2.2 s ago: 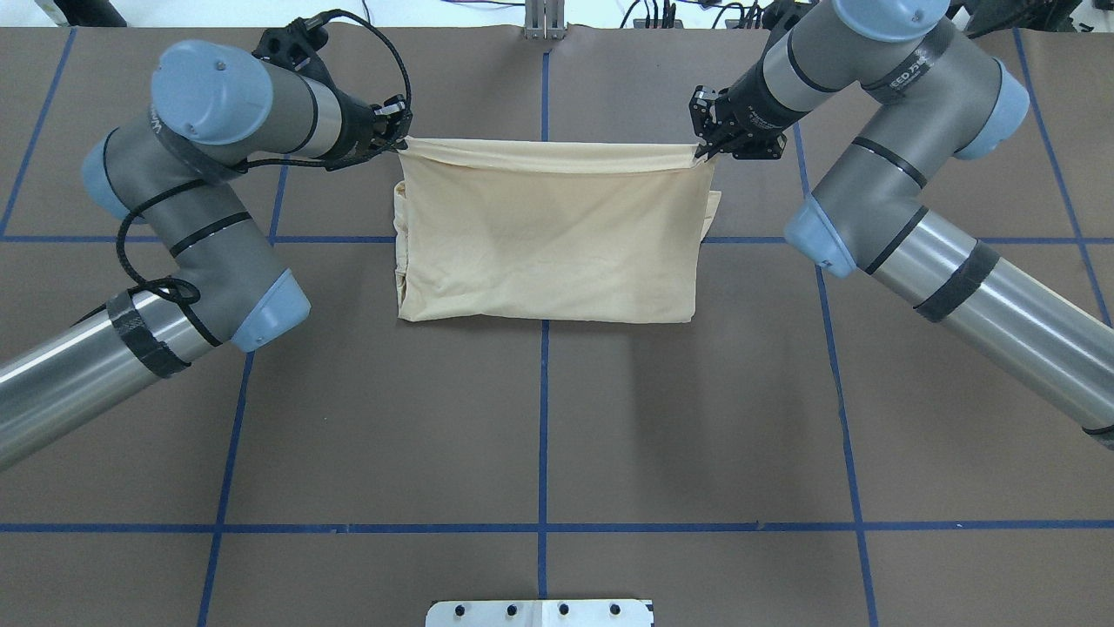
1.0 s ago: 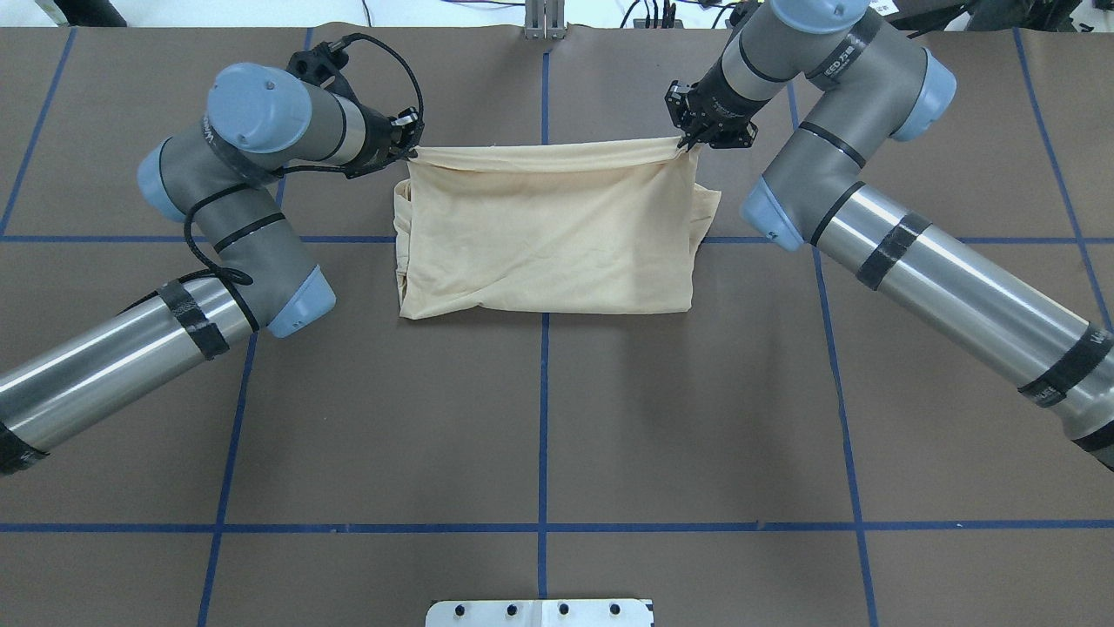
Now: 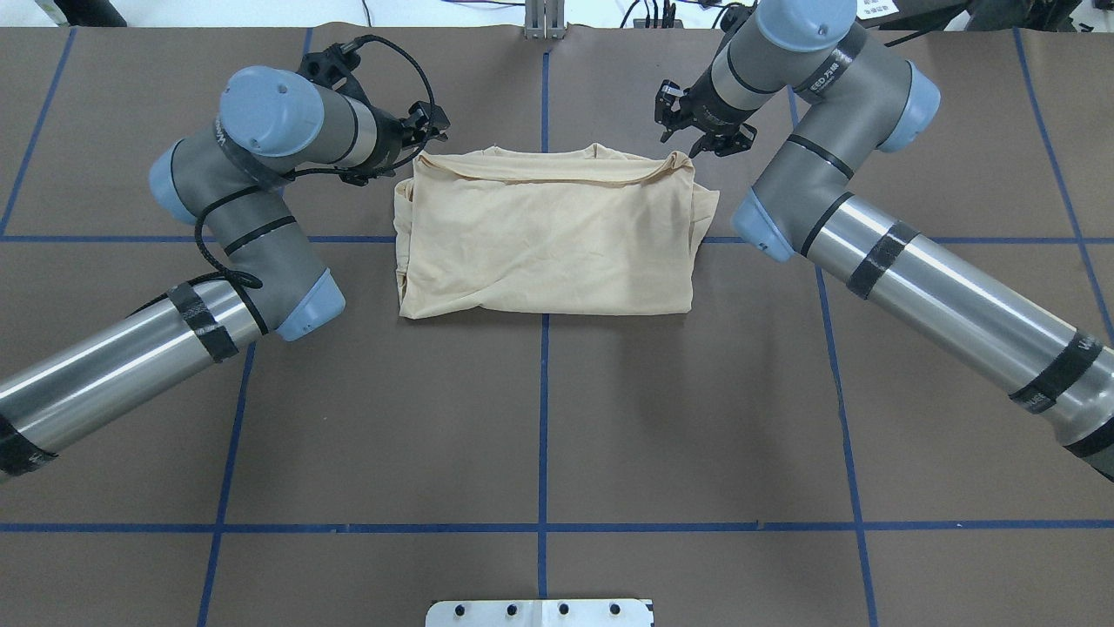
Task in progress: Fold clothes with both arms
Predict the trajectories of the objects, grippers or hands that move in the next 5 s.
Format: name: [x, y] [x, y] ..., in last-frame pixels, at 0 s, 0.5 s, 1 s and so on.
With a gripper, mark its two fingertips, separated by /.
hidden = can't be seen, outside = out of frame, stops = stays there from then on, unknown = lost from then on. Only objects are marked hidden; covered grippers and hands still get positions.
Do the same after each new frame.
cream shirt: [548, 232] [548, 232] [548, 232] [548, 232] [548, 232] [548, 232] [548, 232] [547, 232] [547, 233] [541, 266] [529, 337]
robot's left gripper: [394, 168]/[441, 137] [387, 164]/[437, 131] [383, 164]/[435, 128] [380, 168]/[431, 132] [379, 171]/[430, 135] [371, 176]/[423, 140] [371, 181]/[423, 146] [371, 182]/[422, 148] [371, 183]/[423, 148] [360, 190]/[412, 156] [337, 203]/[389, 170]
robot's right gripper: [665, 137]/[690, 151] [656, 143]/[708, 172] [652, 237]/[706, 265] [654, 288]/[709, 314] [651, 293]/[706, 318] [652, 285]/[706, 309] [650, 284]/[702, 307] [648, 285]/[686, 303] [659, 291]/[662, 293] [619, 338]/[623, 340] [559, 452]/[563, 454]

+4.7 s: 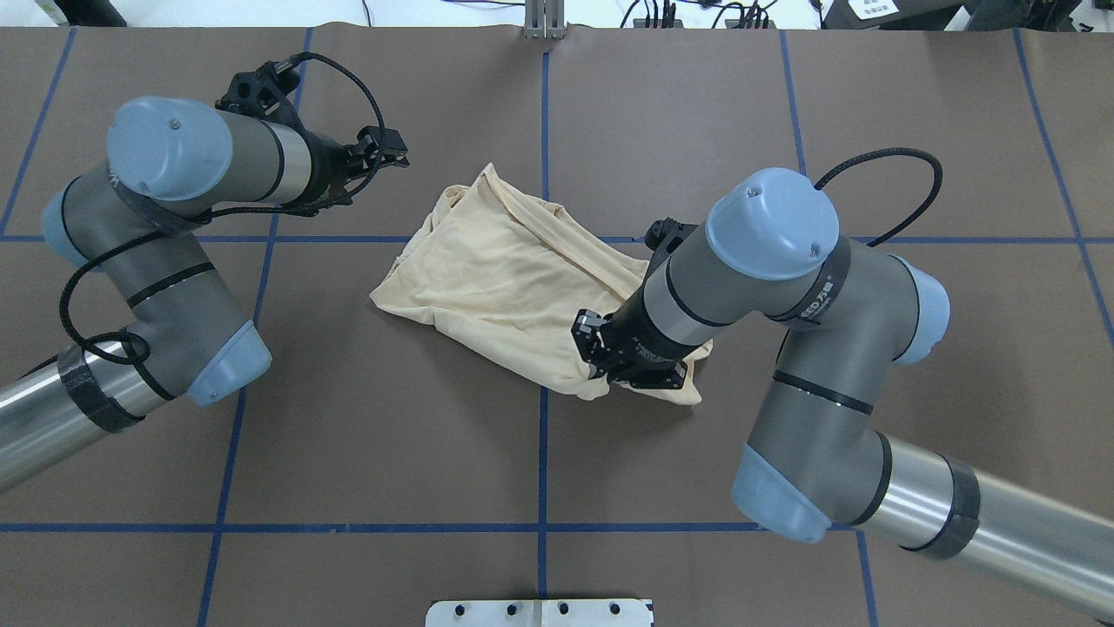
cream shirt: [536, 289] [525, 363] [523, 411] stops
robot's left gripper: [352, 195]/[403, 161] [329, 208]/[381, 174] [324, 211]/[376, 177] [327, 222]/[381, 191] [348, 251]/[404, 225] [357, 262]/[413, 238] [383, 299]/[440, 275] [351, 321]/[408, 300] [351, 325]/[407, 306] [357, 325]/[410, 307] [364, 325]/[410, 310]
robot's right gripper: [596, 374]/[601, 376] [541, 485]/[546, 488] [513, 502]/[551, 520] [518, 418]/[589, 455] [554, 327]/[622, 361] [586, 274]/[653, 302] [611, 249]/[677, 271] stops

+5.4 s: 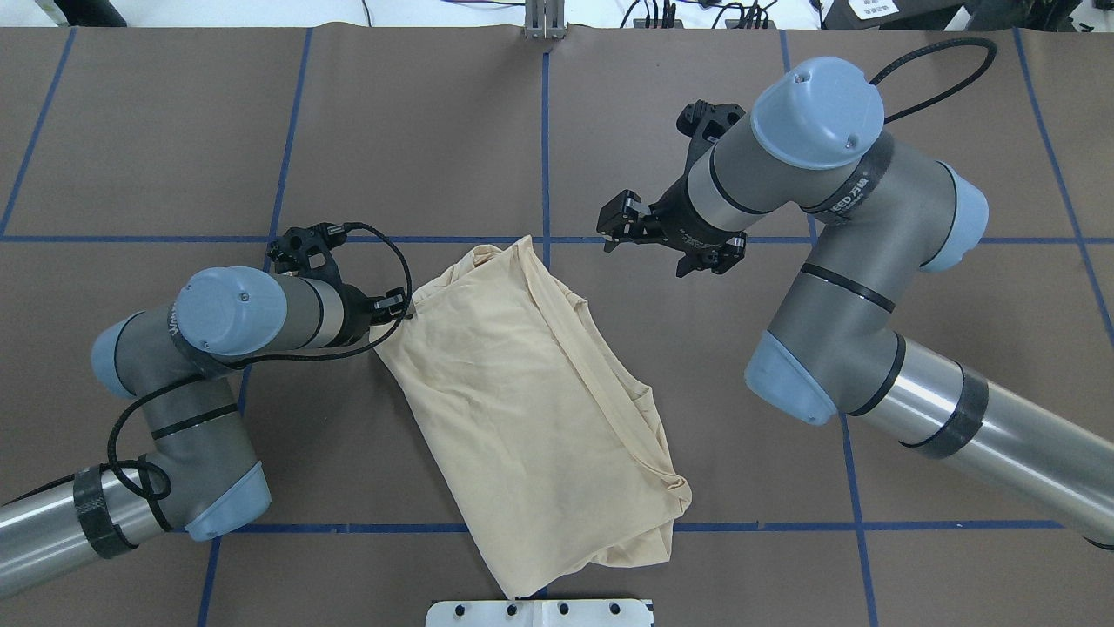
cream shirt: [524, 418] [526, 418] [526, 407] [527, 394] [526, 377] [524, 355] [519, 341] [513, 319] stops
robot's left gripper: [371, 324]/[411, 310] [390, 318]/[403, 314] [400, 307]/[401, 307] [421, 260]/[422, 260] [459, 220]/[459, 220] [470, 190]/[471, 190] [463, 165]/[463, 165] [417, 142]/[445, 128] [344, 157]/[398, 134] [314, 165]/[371, 144] [312, 166]/[369, 146]
robot's right gripper: [610, 246]/[675, 269] [609, 246]/[675, 268] [614, 241]/[679, 264] [624, 233]/[690, 257] [634, 232]/[699, 256] [642, 230]/[707, 254] [645, 227]/[710, 252] [633, 241]/[698, 263] [591, 288]/[658, 296] [558, 343]/[625, 334] [562, 388]/[624, 372]

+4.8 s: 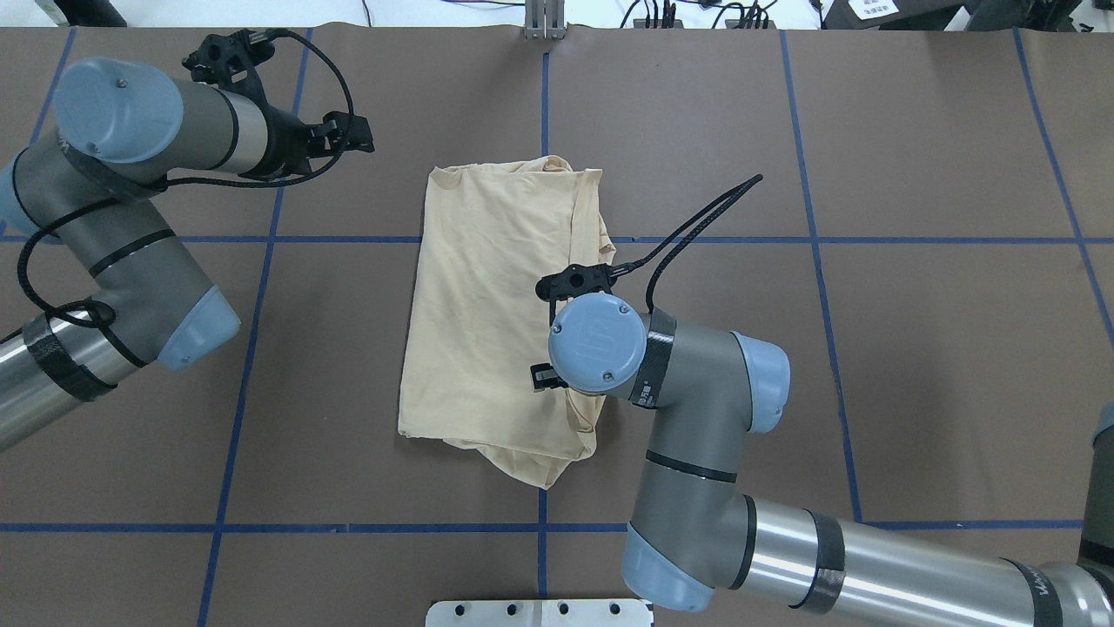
robot's left gripper: [312, 166]/[369, 145] [312, 167]/[370, 147] [314, 169]/[371, 148] [317, 168]/[374, 147] [316, 170]/[372, 149] [315, 171]/[372, 149] [317, 171]/[373, 149] [318, 170]/[375, 148] [320, 170]/[376, 149] [320, 195]/[376, 171] [354, 290]/[405, 251]
robot's right gripper: [560, 376]/[624, 362] [565, 395]/[627, 379] [584, 399]/[646, 381] [629, 383]/[691, 362] [618, 327]/[683, 307] [579, 262]/[641, 245] [584, 238]/[642, 222] [611, 237]/[669, 221] [624, 227]/[682, 213] [606, 216]/[670, 215] [604, 257]/[672, 265]

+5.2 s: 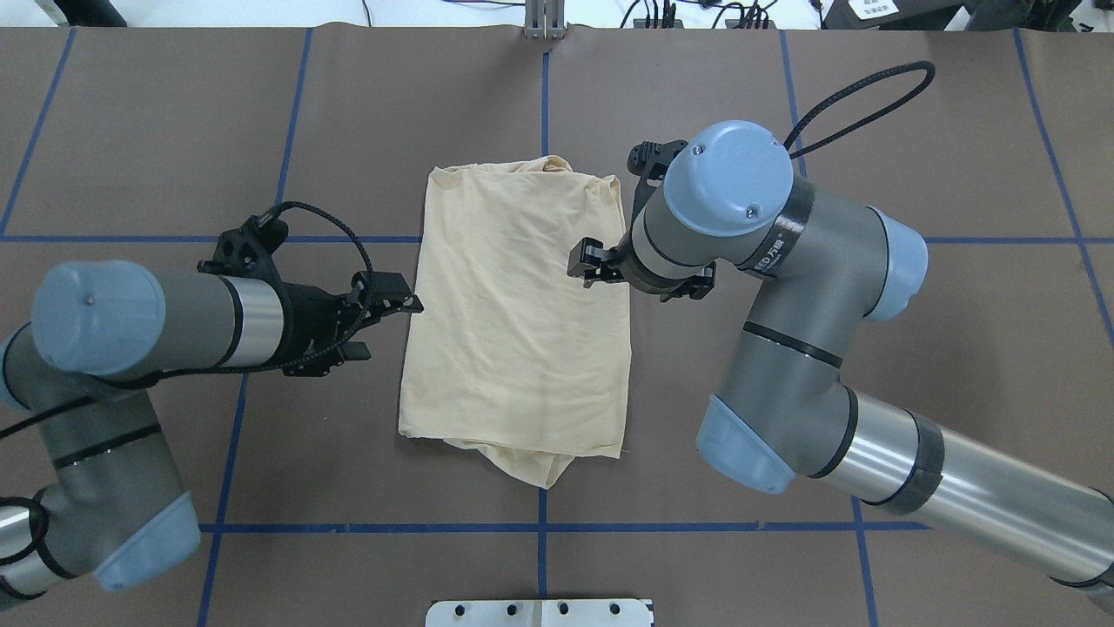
robot's left gripper: [370, 347]/[419, 305] [385, 410]/[432, 371] [390, 439]/[439, 402] [406, 449]/[455, 414] [416, 441]/[455, 412] [428, 421]/[437, 414] [434, 414]/[437, 412] [443, 411]/[445, 409] stops
robot's right gripper: [590, 280]/[660, 293] [581, 311]/[653, 326] [579, 315]/[651, 330] [583, 317]/[656, 332] [585, 321]/[658, 335] [585, 322]/[658, 337] [567, 351]/[639, 372] [546, 390]/[613, 420] [524, 385]/[582, 422] [535, 399]/[590, 437] [541, 410]/[596, 447]

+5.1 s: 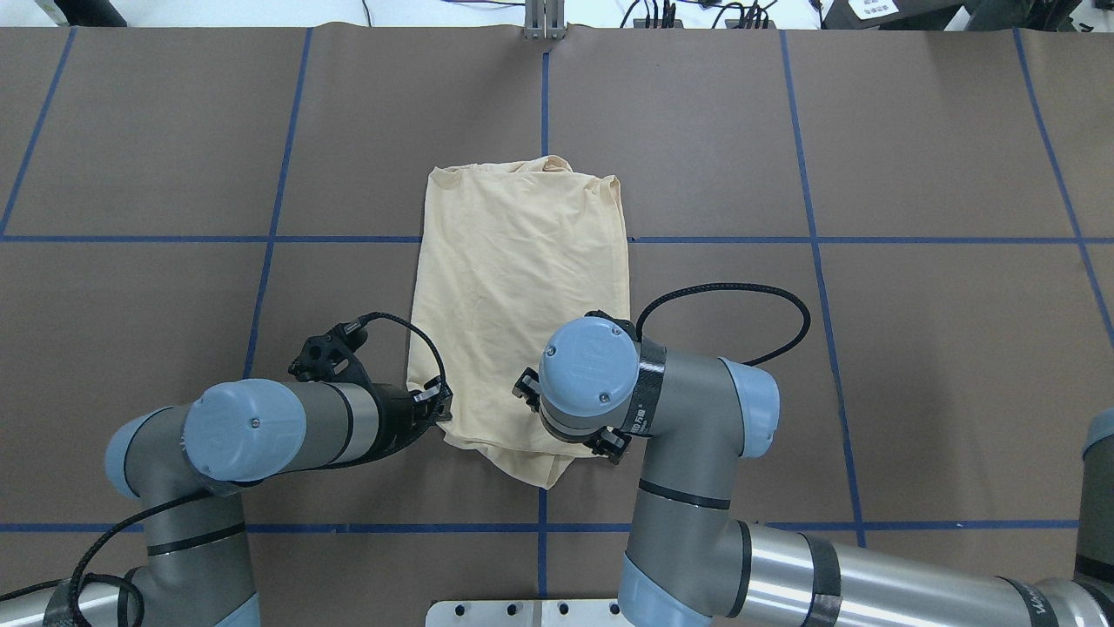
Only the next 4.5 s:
cream shirt: [522, 317] [522, 317] [522, 317] [522, 317] [522, 317] [523, 318] [526, 319] [529, 320] [532, 340] [535, 363]
robot's left gripper: [443, 414]/[446, 412] [443, 414]/[446, 412] [443, 414]/[446, 412] [444, 414]/[446, 412] [443, 415]/[446, 413] [443, 416]/[446, 414] [443, 416]/[446, 414] [447, 415]/[450, 413] [463, 426]/[466, 424] [480, 492]/[483, 490]
robot's right gripper: [542, 410]/[597, 448] [545, 417]/[598, 458] [545, 423]/[596, 465] [548, 425]/[599, 467] [551, 429]/[595, 465] [554, 431]/[590, 460] [564, 437]/[576, 447] [569, 434]/[572, 436] [584, 443]/[587, 445] [587, 479]/[590, 481]

